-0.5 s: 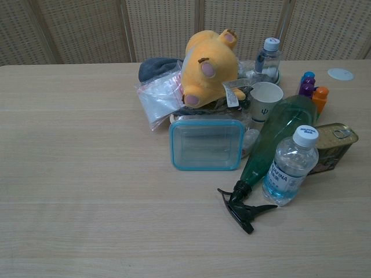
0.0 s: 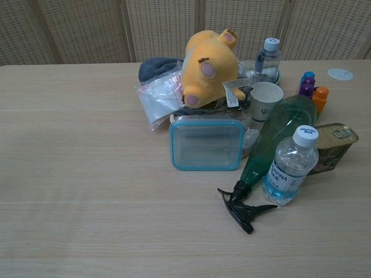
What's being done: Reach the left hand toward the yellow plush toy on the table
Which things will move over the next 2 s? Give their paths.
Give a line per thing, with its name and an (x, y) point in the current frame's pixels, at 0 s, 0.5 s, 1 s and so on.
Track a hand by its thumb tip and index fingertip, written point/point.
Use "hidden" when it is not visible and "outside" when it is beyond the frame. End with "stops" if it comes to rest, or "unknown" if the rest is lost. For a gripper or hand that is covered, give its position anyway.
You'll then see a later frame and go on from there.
yellow plush toy: (210, 69) (210, 69) (210, 69) (210, 69) (208, 79)
five-fingered robot hand: outside (33, 76)/(63, 2) (128, 69)/(172, 7) (168, 78)/(211, 27) (181, 87)/(212, 48)

